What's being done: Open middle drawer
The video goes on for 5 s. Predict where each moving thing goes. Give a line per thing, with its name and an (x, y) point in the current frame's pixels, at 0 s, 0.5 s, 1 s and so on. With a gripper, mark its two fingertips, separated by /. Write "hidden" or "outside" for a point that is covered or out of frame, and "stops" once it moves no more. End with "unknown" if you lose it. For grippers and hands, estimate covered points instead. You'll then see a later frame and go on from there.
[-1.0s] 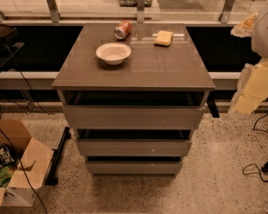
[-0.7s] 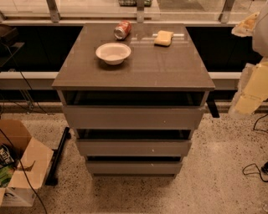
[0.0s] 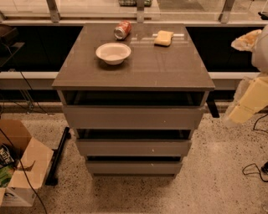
robot gripper: (232, 44)/(229, 125) (222, 69)/(219, 136) (215, 83)/(212, 145) (206, 93)/(201, 153) (190, 112)/(180, 167) (182, 125)/(172, 173) (178, 131)/(168, 176) (175, 133)/(162, 176) (170, 134)/(154, 173) (167, 133)/(149, 168) (165, 135)/(147, 166)

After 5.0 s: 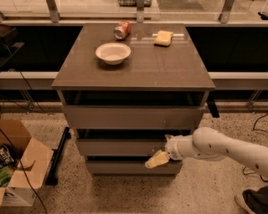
gray drawer: (134, 144) (134, 144) (134, 144) (134, 144) (134, 144) (134, 144) (133, 146) (133, 148) (133, 148) (133, 148) (134, 152)
robot gripper: (165, 135)/(147, 166) (165, 135)/(146, 166) (164, 135)/(144, 164) (164, 135)/(146, 161) (165, 135)/(148, 159) (165, 135)/(151, 157) (166, 137)/(155, 155) (166, 138)/(156, 157) (163, 140)/(152, 164) (161, 143)/(153, 166) (161, 149)/(155, 171)

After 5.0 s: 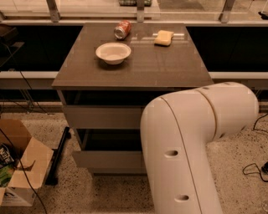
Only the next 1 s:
gray drawer: (134, 152) (134, 158) (134, 164)
robot gripper: (161, 149)/(155, 171) (167, 158)/(161, 176) (171, 166)/(165, 181)

